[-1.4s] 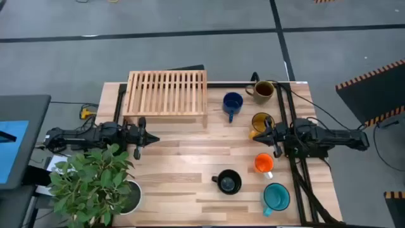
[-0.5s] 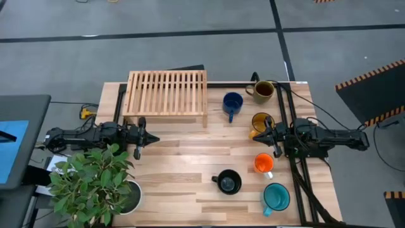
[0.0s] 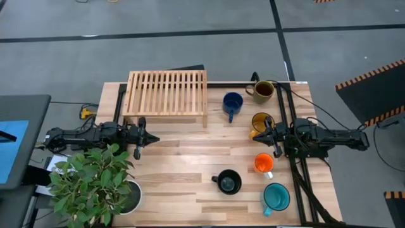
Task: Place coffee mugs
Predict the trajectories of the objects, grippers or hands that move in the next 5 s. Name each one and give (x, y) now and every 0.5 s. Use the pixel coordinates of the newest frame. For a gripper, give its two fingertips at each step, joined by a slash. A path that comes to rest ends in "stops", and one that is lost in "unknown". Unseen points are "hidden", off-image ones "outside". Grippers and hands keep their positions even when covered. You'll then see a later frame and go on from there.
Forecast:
dark blue mug: (232, 104) (232, 104) (232, 104) (232, 104) (232, 104) (232, 104) (232, 104) (232, 104) (231, 103) (216, 98) (201, 93)
robot's right gripper: (253, 140)/(253, 138) (253, 140)/(253, 138) (253, 140)/(253, 138) (253, 139)/(253, 138) (306, 102)/(306, 101) (254, 100)/(255, 100) (241, 101)/(246, 101) (236, 105)/(242, 106) (238, 102)/(239, 102) (223, 79)/(224, 79) (206, 86)/(207, 85)

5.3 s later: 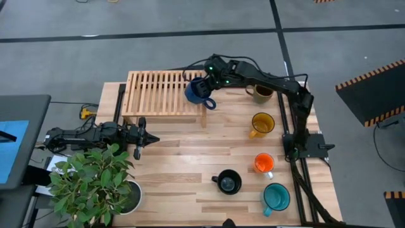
dark blue mug: (197, 92) (196, 92) (194, 92) (194, 92) (194, 92) (194, 92) (190, 92) (171, 90) (151, 88) (139, 84) (139, 81)
robot's right gripper: (204, 87)/(205, 86) (199, 84)/(203, 83) (201, 76)/(205, 74) (226, 97)/(229, 94) (211, 100)/(214, 96) (208, 105)/(212, 98) (201, 99)/(203, 97) (183, 93)/(184, 91) (161, 87)/(162, 85) (147, 85)/(148, 83) (151, 73)/(153, 71)

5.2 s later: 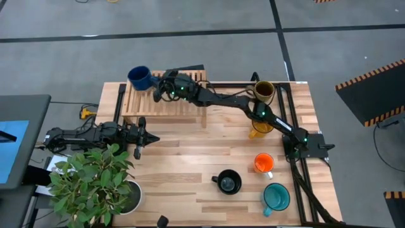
orange mug with white handle: (264, 164) (264, 164) (264, 164) (264, 164) (264, 164) (264, 164) (264, 164) (264, 164) (264, 164) (264, 164) (252, 165)
robot's left gripper: (159, 140)/(159, 140) (159, 140)/(159, 140) (159, 140)/(159, 140) (159, 140)/(159, 140) (159, 140)/(159, 140) (157, 134)/(157, 134) (160, 127)/(160, 127) (177, 123)/(177, 123) (179, 119)/(179, 120) (177, 115)/(179, 119) (159, 98)/(160, 104)
robot's right gripper: (150, 78)/(152, 76) (149, 81)/(153, 78) (153, 88)/(161, 79) (178, 99)/(180, 88) (210, 114)/(212, 103) (233, 127)/(238, 119) (235, 128)/(239, 118) (267, 150)/(273, 142) (269, 162)/(277, 156) (267, 161)/(276, 156) (259, 158)/(259, 157)

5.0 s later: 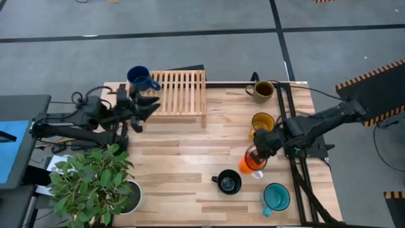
orange mug with white handle: (252, 165) (217, 123) (195, 98) (194, 94) (190, 85) (187, 86) (184, 87) (181, 87) (174, 76) (168, 70) (164, 73)
robot's left gripper: (159, 98)/(160, 104) (168, 100)/(170, 106) (166, 93)/(169, 99) (178, 101)/(182, 108) (184, 102)/(189, 108) (189, 99)/(193, 105) (190, 97)/(193, 100) (192, 98)/(193, 99) (185, 85)/(185, 86) (183, 80)/(184, 81) (180, 75)/(181, 75)
robot's right gripper: (259, 158)/(259, 157) (227, 117)/(227, 116) (205, 90)/(205, 90) (202, 89)/(202, 88) (201, 83)/(201, 83) (196, 84)/(197, 84) (195, 85)/(195, 85) (194, 83)/(196, 83) (213, 76)/(215, 75) (231, 87)/(233, 85) (231, 103)/(233, 101)

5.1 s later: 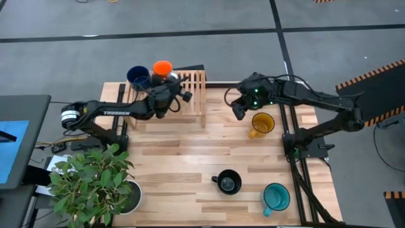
robot's left gripper: (179, 75)/(179, 75) (177, 76)/(178, 77) (178, 76)/(179, 77) (177, 75)/(180, 77) (172, 74)/(179, 77) (174, 76)/(181, 80) (172, 76)/(179, 79) (179, 88)/(185, 93) (182, 115)/(183, 124) (172, 105)/(174, 113) (172, 103)/(174, 112)
robot's right gripper: (230, 105)/(232, 103) (227, 109)/(228, 106) (225, 108)/(227, 105) (225, 107)/(226, 105) (225, 107)/(226, 105) (225, 107)/(226, 105) (225, 107)/(226, 105) (225, 107)/(226, 105) (239, 119)/(240, 117) (257, 146)/(260, 145) (279, 125)/(282, 125)

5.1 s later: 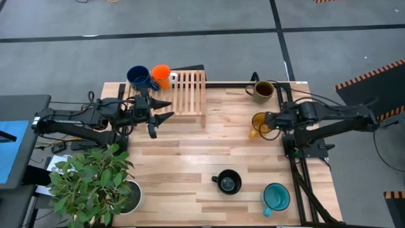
yellow mug: (261, 125) (261, 124) (259, 124) (247, 113) (226, 95) (210, 89) (194, 82) (190, 80) stops
robot's left gripper: (172, 103)/(174, 112) (172, 103)/(174, 112) (168, 99)/(170, 108) (150, 86)/(153, 95) (155, 88)/(158, 97) (155, 88)/(159, 97) (155, 88)/(158, 97) (155, 88)/(158, 97) (157, 91)/(160, 99) stops
robot's right gripper: (276, 123)/(279, 124) (272, 122)/(278, 124) (271, 123)/(276, 124) (265, 112)/(265, 112) (227, 88)/(227, 88) (206, 71)/(207, 71) (201, 74)/(203, 73) (200, 68)/(204, 67) (232, 84)/(235, 81) (251, 99)/(254, 97) (256, 94)/(260, 92)

